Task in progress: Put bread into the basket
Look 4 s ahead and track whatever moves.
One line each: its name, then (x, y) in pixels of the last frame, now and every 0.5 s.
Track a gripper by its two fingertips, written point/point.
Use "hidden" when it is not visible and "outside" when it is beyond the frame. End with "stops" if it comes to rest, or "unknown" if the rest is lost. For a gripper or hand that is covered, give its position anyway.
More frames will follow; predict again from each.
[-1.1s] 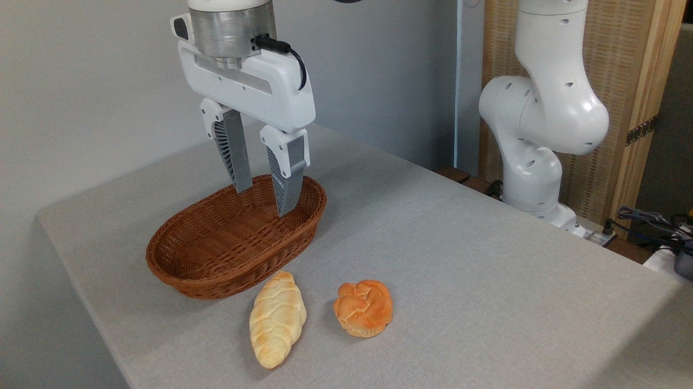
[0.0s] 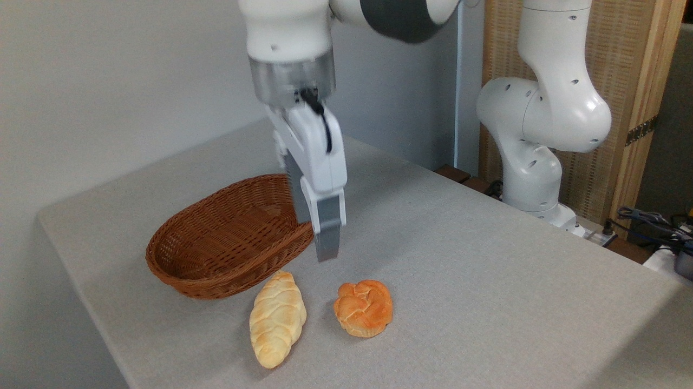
round golden bread roll: (363, 308) (363, 308) (363, 309) (334, 279) (299, 241) (259, 214) (220, 234) (214, 249) (214, 249)
robot gripper with gray fingers: (302, 224)/(327, 260) (346, 269)/(359, 309) (359, 297)/(363, 326) (330, 270)/(336, 292) (293, 230)/(304, 247) (251, 201)/(266, 214) (210, 210)/(234, 229) (220, 202)/(256, 227) (244, 188)/(281, 213)

